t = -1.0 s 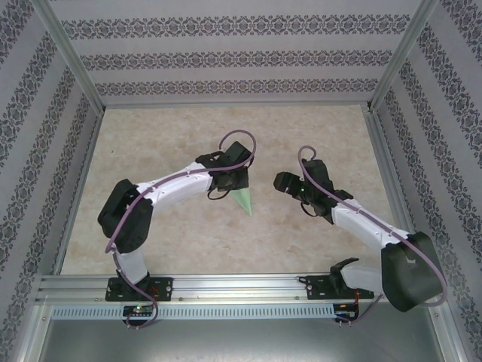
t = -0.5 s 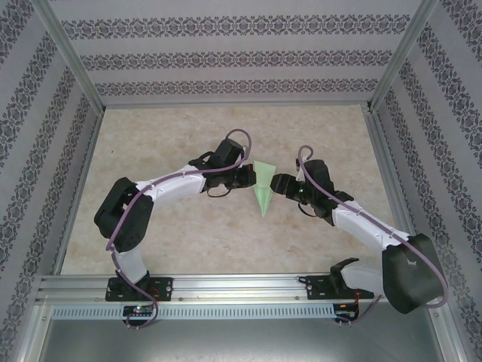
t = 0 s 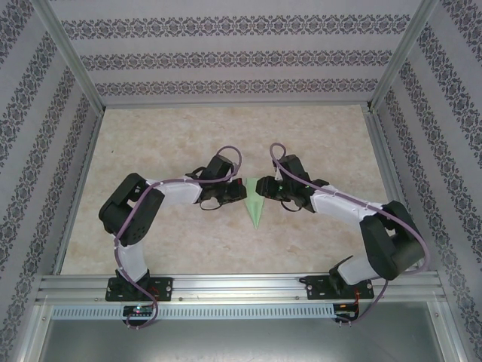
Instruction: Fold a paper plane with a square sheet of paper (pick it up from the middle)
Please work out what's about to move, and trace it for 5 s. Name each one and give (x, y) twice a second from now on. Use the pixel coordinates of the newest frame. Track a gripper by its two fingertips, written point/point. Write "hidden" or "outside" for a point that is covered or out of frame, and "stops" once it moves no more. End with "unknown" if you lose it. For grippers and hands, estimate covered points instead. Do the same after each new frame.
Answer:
robot's left gripper: (245, 196)/(245, 196) (238, 198)/(239, 198) (238, 198)/(239, 198) (237, 199)/(237, 199) (237, 200)/(237, 200) (236, 200)/(237, 200) (237, 201)/(237, 201) (236, 201)/(238, 201) (211, 195)/(225, 190) (198, 200)/(219, 193) (194, 201)/(218, 193)
robot's right gripper: (257, 188)/(264, 190) (253, 190)/(260, 192) (247, 196)/(255, 197) (246, 201)/(256, 201) (245, 203)/(255, 203) (244, 209)/(253, 210) (241, 210)/(251, 211) (247, 209)/(252, 209) (255, 204)/(257, 204) stops

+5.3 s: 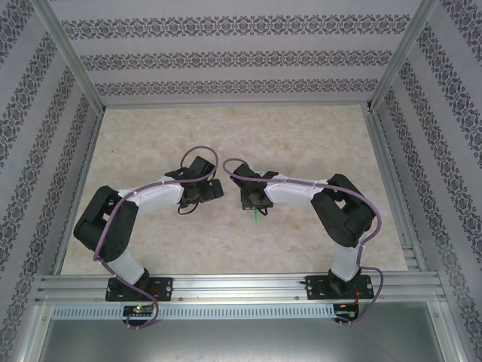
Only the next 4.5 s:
green folded paper plane: (255, 193) (258, 159) (249, 157) (247, 158) stops
robot's left gripper: (191, 200)/(215, 192) (187, 195)/(211, 186) (188, 196)/(211, 187) (189, 198)/(212, 189) (187, 186)/(212, 178) (149, 163)/(175, 153) (126, 177)/(154, 171) (138, 168)/(164, 168) (144, 167)/(169, 167) (144, 166)/(170, 167)
robot's right gripper: (253, 202)/(255, 202) (253, 168)/(255, 168) (246, 167)/(248, 166) (245, 170)/(250, 170) (237, 158)/(252, 158) (289, 133)/(317, 139) (330, 159)/(357, 167) (321, 156)/(348, 160) stops

